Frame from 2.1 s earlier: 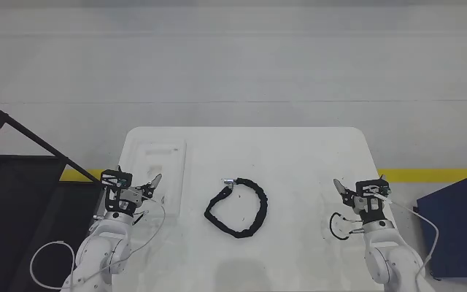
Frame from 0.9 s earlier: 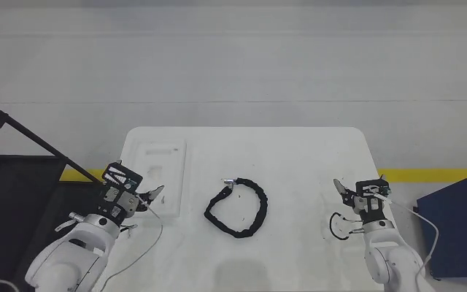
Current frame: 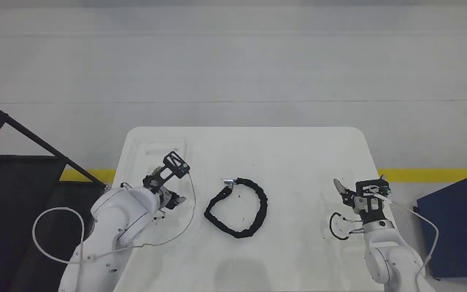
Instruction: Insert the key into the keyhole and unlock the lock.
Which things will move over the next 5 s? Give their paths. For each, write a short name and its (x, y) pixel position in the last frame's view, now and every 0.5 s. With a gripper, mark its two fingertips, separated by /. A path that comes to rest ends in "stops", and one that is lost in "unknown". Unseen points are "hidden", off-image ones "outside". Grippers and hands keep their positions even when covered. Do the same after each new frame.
robot's left gripper: (155, 170)/(187, 202) (146, 179)/(177, 208) (154, 182)/(180, 209) (157, 192)/(171, 207) (157, 195)/(169, 208) (162, 198)/(168, 204) (163, 195)/(163, 195) (159, 201)/(160, 202) (159, 202)/(159, 202) (150, 188)/(171, 214) (164, 195)/(169, 202)

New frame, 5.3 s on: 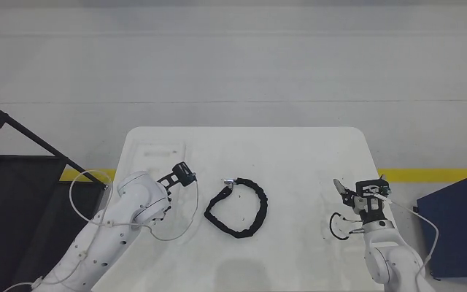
white foam tray: (153, 179) (153, 179) (152, 178) (152, 178) (150, 176) (144, 171) (142, 166) (150, 172) (158, 178) (165, 181) (164, 173)
robot's left gripper: (166, 199)/(166, 199) (161, 194)/(168, 204) (160, 197)/(164, 204) (159, 198)/(164, 205) (160, 199)/(161, 200) (150, 198)/(150, 198) (143, 188)/(143, 188) (140, 176)/(141, 176) (148, 192)/(148, 192) (161, 208)/(162, 209) (160, 196)/(160, 196)

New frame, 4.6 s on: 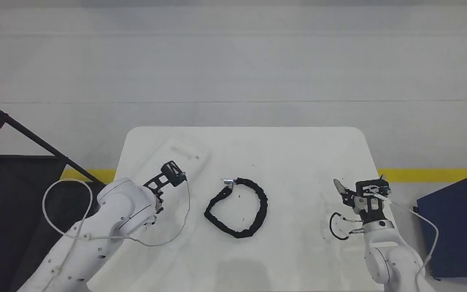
small metal key: hidden hidden (194, 176) hidden hidden hidden (190, 161) (190, 164) (189, 168) stops
white foam tray: (166, 178) (164, 172) (163, 171) (163, 171) (161, 171) (150, 172) stops
robot's left gripper: (158, 199)/(159, 199) (163, 193)/(163, 194) (195, 174)/(196, 174) (211, 157)/(211, 158) (204, 144)/(204, 144) (191, 138)/(192, 139) (191, 159)/(191, 160) (192, 189)/(192, 189) (185, 174)/(185, 174) (184, 169)/(184, 170) (186, 166)/(186, 166)

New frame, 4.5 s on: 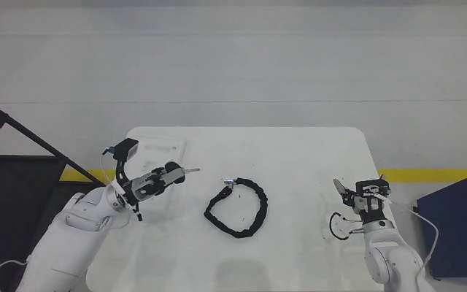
robot's right gripper: (332, 180)/(379, 174) (335, 175)/(383, 167) (284, 160)/(318, 127) (269, 170)/(292, 133) (268, 168)/(292, 131) (256, 166)/(270, 124) (242, 188)/(247, 150) (242, 189)/(246, 163) (242, 189)/(244, 177) (241, 190)/(242, 180) (242, 183)/(242, 182)

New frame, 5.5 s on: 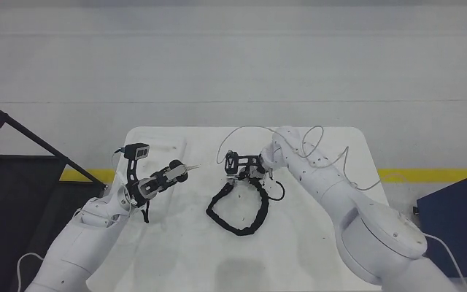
small metal key: (190, 168) (190, 168) (190, 168) (190, 168) (190, 168) (190, 168) (190, 168) (190, 168) (190, 168) (190, 168) (211, 185)
robot's left gripper: (186, 166)/(186, 166) (186, 166)/(186, 166) (186, 166)/(186, 166) (186, 166)/(186, 166) (186, 166)/(186, 166) (186, 166)/(186, 166) (186, 166)/(186, 166) (186, 166)/(186, 166) (186, 166)/(186, 166) (186, 166)/(186, 166) (208, 183)/(208, 183)
robot's right gripper: (243, 180)/(243, 179) (235, 184)/(235, 183) (234, 185)/(233, 184) (234, 185)/(234, 184) (242, 185)/(242, 184) (240, 182)/(240, 181) (240, 182)/(240, 181) (241, 178)/(241, 177) (250, 182)/(250, 182) (250, 188)/(249, 188) (250, 188)/(249, 188)

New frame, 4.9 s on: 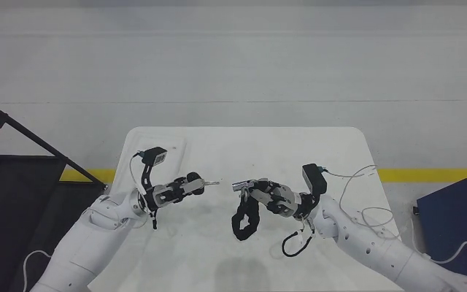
small metal key: (208, 183) (221, 193) (214, 187) (215, 187) (219, 189) (222, 191) stops
robot's left gripper: (204, 181)/(204, 181) (217, 190)/(216, 190) (208, 184)/(208, 184) (214, 187)/(214, 187) (216, 189)/(216, 189) (215, 188)/(215, 188) (219, 189)/(219, 189) (216, 185)/(216, 185) (218, 188)/(218, 188) stops

